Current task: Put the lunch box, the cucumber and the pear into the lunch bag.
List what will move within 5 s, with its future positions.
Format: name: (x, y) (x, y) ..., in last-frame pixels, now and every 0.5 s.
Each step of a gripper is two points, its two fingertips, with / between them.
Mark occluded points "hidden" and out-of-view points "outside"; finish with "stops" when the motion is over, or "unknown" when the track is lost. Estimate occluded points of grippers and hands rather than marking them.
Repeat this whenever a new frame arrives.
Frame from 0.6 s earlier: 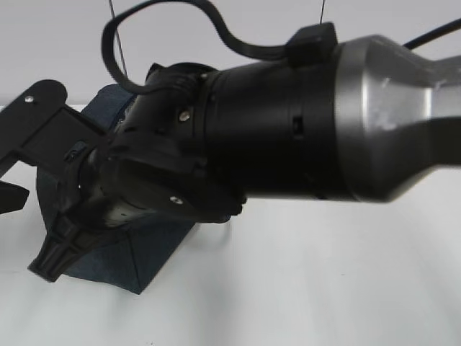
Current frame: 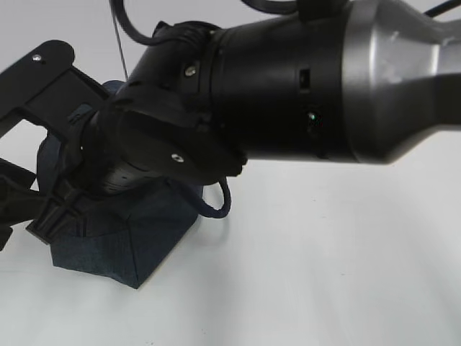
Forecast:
dark blue lunch bag: (121, 189) (124, 193) (126, 196) (128, 197) (124, 196) (124, 193) (125, 191) (127, 190) (130, 189) (133, 191) (135, 191)
robot's left gripper: (38, 187)/(54, 203) (75, 208)/(77, 211) (82, 214)/(82, 214) (76, 208)/(77, 208) (72, 218)/(72, 218) stops
robot's right gripper: (80, 177)/(80, 177) (80, 178)/(80, 178) (94, 156)/(94, 156) (91, 124)/(91, 124) (106, 100)/(106, 100) (116, 90)/(116, 90) (123, 60)/(123, 60) (156, 51)/(156, 51) (176, 51)/(176, 51) (200, 67)/(200, 67) (202, 74)/(202, 74)

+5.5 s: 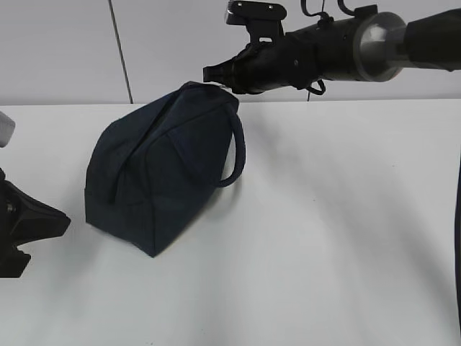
dark blue lunch bag: (162, 167) (159, 163) (154, 160) stops
robot's left gripper: (69, 226)/(69, 226) (68, 219)/(74, 226) (68, 217)/(76, 225) (39, 173)/(53, 180) (8, 153)/(24, 156) outside outside outside stops
robot's right gripper: (232, 80)/(232, 80) (227, 84)/(239, 84) (219, 60)/(252, 61) (257, 55)/(290, 49) (320, 68)/(356, 58) (428, 163)/outside outside outside outside outside outside

